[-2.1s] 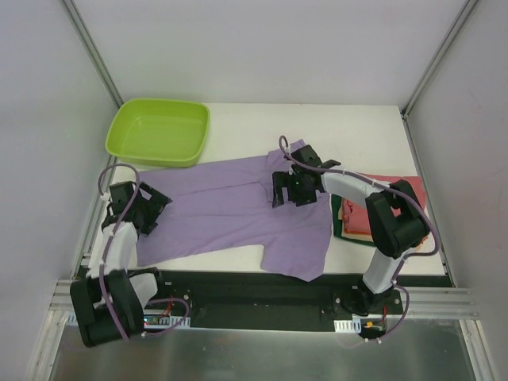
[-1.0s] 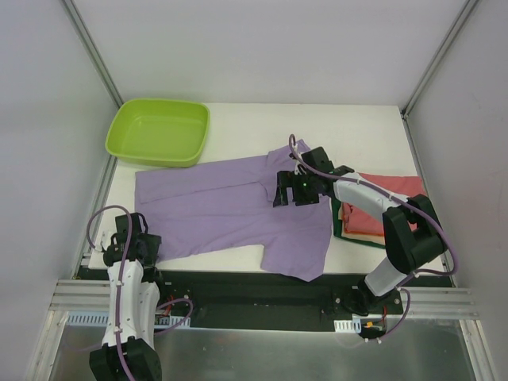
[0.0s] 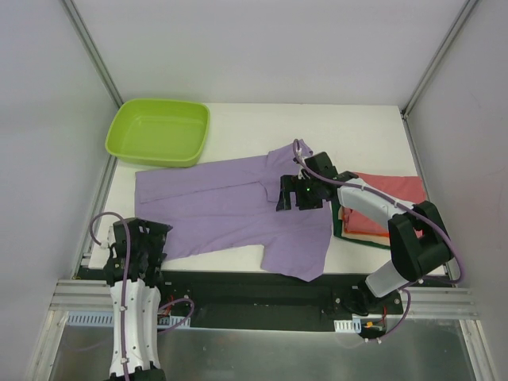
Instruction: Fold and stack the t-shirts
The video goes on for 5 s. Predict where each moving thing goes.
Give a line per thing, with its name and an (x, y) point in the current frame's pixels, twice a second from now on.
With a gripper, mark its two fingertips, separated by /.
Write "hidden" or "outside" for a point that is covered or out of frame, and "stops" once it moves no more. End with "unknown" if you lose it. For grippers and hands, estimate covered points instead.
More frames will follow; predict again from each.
purple t-shirt: (240, 210) (240, 210) (240, 210) (240, 210) (240, 210) (240, 210) (242, 211) (242, 212) (236, 204) (234, 199) (233, 197)
robot's left gripper: (165, 253)/(170, 227) (164, 264)/(172, 236) (153, 252)/(155, 245) (153, 244)/(153, 244) (156, 242)/(157, 241) (157, 240)/(157, 239) (157, 240)/(157, 240) (154, 238)/(154, 238) (155, 229)/(155, 229) (149, 218)/(149, 217) (150, 203)/(150, 203)
robot's right gripper: (277, 209)/(299, 207) (277, 208)/(299, 207) (277, 210)/(299, 209) (276, 225)/(299, 217) (295, 285)/(313, 268) (299, 281)/(312, 270) (311, 274)/(311, 274) (315, 271)/(315, 271) (308, 210)/(308, 210) (302, 182)/(302, 182) (305, 180)/(305, 180)

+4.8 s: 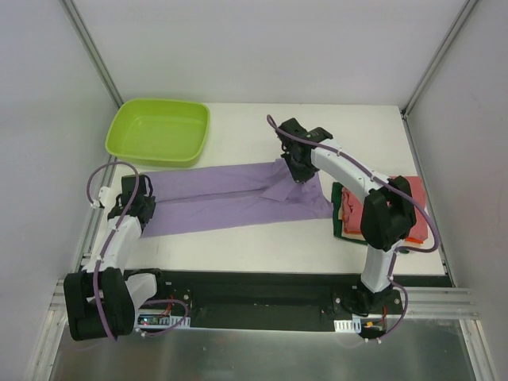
purple t-shirt: (233, 197) (233, 196) (233, 196) (233, 196) (233, 196) (233, 196) (233, 196) (233, 189) (238, 190) (236, 192) (239, 188)
robot's left gripper: (148, 207)/(148, 206) (146, 208)/(156, 188) (149, 204)/(162, 180) (161, 216)/(175, 195) (162, 218)/(177, 198) (163, 218)/(178, 198) (173, 203)/(188, 185) (195, 217)/(211, 200) (221, 232)/(239, 218) (191, 216)/(214, 204) (180, 230)/(202, 216)
robot's right gripper: (304, 181)/(304, 181) (302, 175)/(303, 175) (300, 165)/(316, 159) (269, 192)/(290, 194) (252, 177)/(271, 181) (250, 171)/(271, 173) (270, 205)/(292, 208) (263, 165)/(284, 169) (275, 137)/(294, 140) (242, 204)/(261, 198) (245, 208)/(264, 204)

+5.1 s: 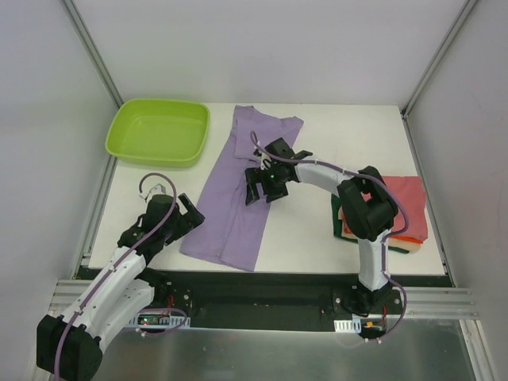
purple t-shirt: (240, 187) (250, 185) (258, 184) (260, 183) (260, 183) (261, 185) (262, 191) (263, 185) (263, 171) (264, 164) (264, 163)
robot's left gripper: (181, 231)/(203, 217) (199, 244)/(221, 233) (220, 252)/(227, 249) (225, 254)/(225, 254) (224, 255)/(225, 255) (225, 255)/(225, 255) (227, 260)/(228, 260) (233, 224)/(234, 223) (233, 183)/(234, 183) (237, 167)/(237, 167) (230, 163)/(238, 159)
robot's right gripper: (248, 204)/(268, 201) (271, 189)/(292, 185) (295, 188)/(318, 189) (284, 221)/(307, 220) (292, 255)/(305, 253) (294, 256)/(296, 256) (293, 271)/(293, 271) (292, 225)/(292, 225) (295, 185)/(295, 185) (297, 170)/(297, 170) (296, 165)/(300, 166)

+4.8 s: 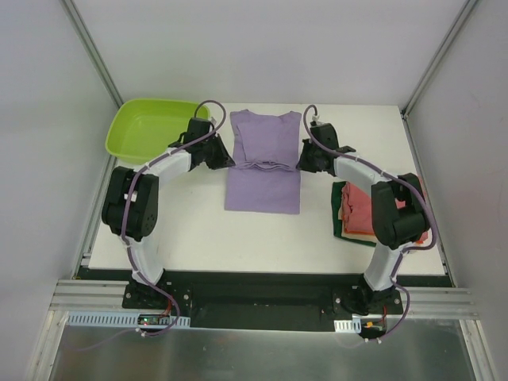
purple t-shirt: (264, 163) (264, 163) (264, 163) (264, 163) (264, 165) (264, 168) (264, 187) (261, 216) (260, 225) (262, 222) (264, 221)
robot's left gripper: (234, 163)/(235, 162) (218, 168)/(239, 159) (211, 206)/(232, 198) (222, 207)/(231, 203) (229, 206)/(229, 206) (228, 207)/(229, 206) (217, 207)/(218, 207) (204, 209)/(205, 209) (213, 196)/(213, 196) (224, 178)/(224, 177) (233, 172)/(234, 172)
robot's right gripper: (298, 166)/(298, 166) (290, 168)/(311, 172) (286, 205)/(307, 208) (285, 204)/(303, 209) (286, 204)/(301, 209) (292, 207)/(296, 209) (288, 235)/(288, 235) (280, 268)/(280, 268) (286, 246)/(286, 246) (297, 227)/(297, 227) (306, 215)/(306, 215)

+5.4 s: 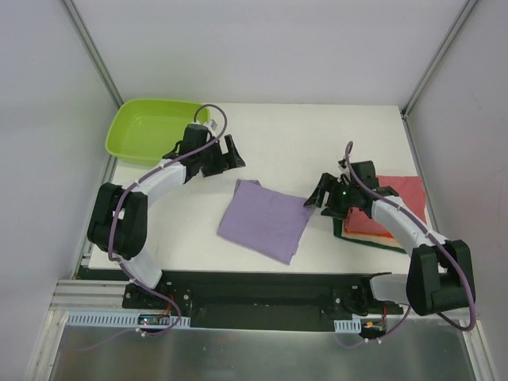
purple t-shirt: (264, 221) (264, 221) (267, 224) (272, 227) (272, 227) (275, 227) (296, 218) (331, 199) (359, 191) (371, 191) (376, 198)
robot's left gripper: (224, 170)/(245, 163) (237, 188)/(258, 184) (240, 226)/(260, 221) (224, 218)/(247, 214) (207, 220)/(233, 215) (206, 223)/(232, 218) (205, 221)/(230, 216) (202, 218)/(228, 213) stops
robot's right gripper: (305, 205)/(321, 212) (296, 212)/(316, 216) (295, 218)/(317, 223) (300, 212)/(323, 215) (286, 224)/(307, 225) (291, 225)/(293, 225) (318, 208)/(319, 208) (347, 183)/(348, 182) (370, 177)/(371, 177) (391, 180)/(392, 179) (405, 184)/(406, 184)

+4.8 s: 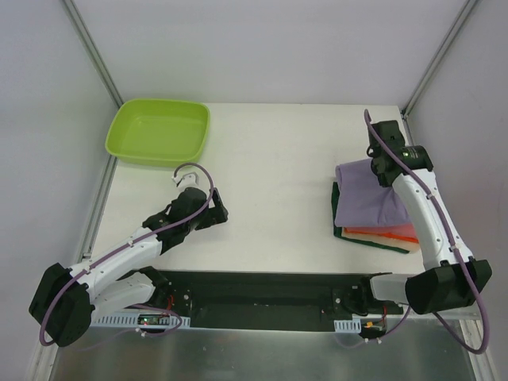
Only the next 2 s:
robot's left gripper: (201, 218)/(226, 211) (200, 219)/(225, 212) (199, 219)/(225, 212) (197, 211)/(222, 205) (186, 203)/(212, 198)
robot's right gripper: (401, 181)/(401, 181) (396, 191)/(427, 186) (392, 188)/(424, 192) (356, 191)/(383, 197) (319, 209)/(335, 202)

